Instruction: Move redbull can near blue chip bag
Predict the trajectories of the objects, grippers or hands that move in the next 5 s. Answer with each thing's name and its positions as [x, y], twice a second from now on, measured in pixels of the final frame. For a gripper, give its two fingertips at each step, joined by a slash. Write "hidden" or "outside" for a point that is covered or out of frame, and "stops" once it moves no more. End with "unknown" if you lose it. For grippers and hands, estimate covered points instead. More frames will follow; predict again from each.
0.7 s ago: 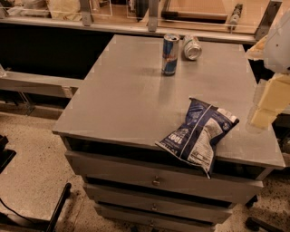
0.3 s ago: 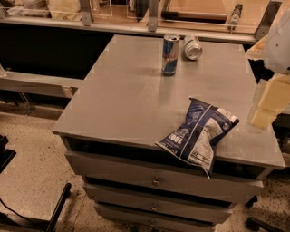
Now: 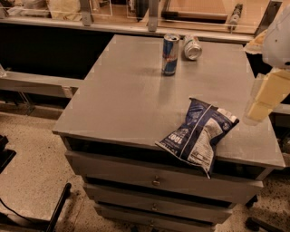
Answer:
robot gripper with yellow fingers: [249, 121]/[246, 49] [240, 90]/[247, 23] [221, 66]/[233, 11] [194, 55]/[210, 13] [180, 49]/[197, 15] [175, 47]/[194, 17] [178, 45]/[200, 19] [176, 57]/[199, 35] [173, 61]/[194, 39] [167, 64]/[186, 40] [163, 60]/[178, 43]

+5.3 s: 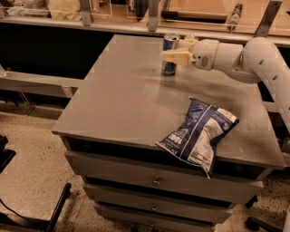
blue and silver Red Bull can: [170, 54] [169, 55] [174, 51] [185, 47] [207, 47] [226, 56] [233, 66] [234, 76] [235, 86] [232, 89] [232, 92]
robot gripper with yellow fingers: [162, 55]/[174, 44] [163, 53]/[172, 45] [168, 48]/[178, 39] [180, 43]/[190, 34] [201, 44]/[212, 32] [221, 52]/[232, 41] [228, 62]/[240, 52] [229, 72]/[240, 63] [230, 82]/[241, 73] [227, 89]/[239, 74] [228, 101]/[242, 69]

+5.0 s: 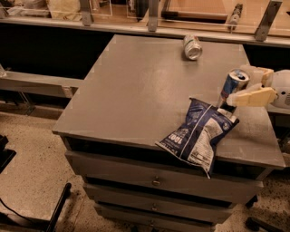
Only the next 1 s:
robot gripper with yellow fingers: [228, 101]/[242, 69] [240, 97]/[251, 61] [252, 94]/[261, 53]

